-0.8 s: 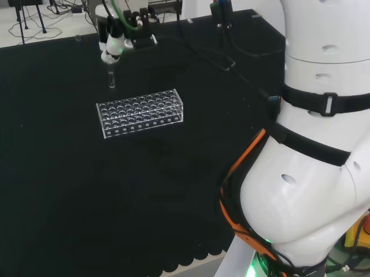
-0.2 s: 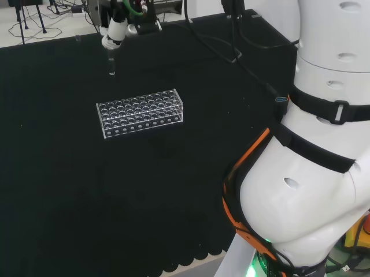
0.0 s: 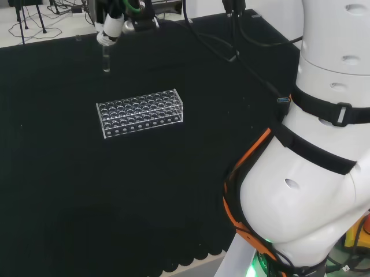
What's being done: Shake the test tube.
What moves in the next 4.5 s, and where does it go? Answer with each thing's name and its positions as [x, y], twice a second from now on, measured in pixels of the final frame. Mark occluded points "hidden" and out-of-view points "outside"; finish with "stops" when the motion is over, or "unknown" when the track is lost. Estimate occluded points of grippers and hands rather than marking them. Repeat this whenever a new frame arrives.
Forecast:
clear test tube: [106, 56] [103, 53] [159, 47] [195, 40] [187, 36] [157, 38] [126, 45] [95, 51] [136, 53] [149, 53]
robot's hand: [104, 36] [102, 33] [152, 29] [204, 19] [185, 16] [147, 17] [90, 20] [92, 30] [134, 35] [148, 33]

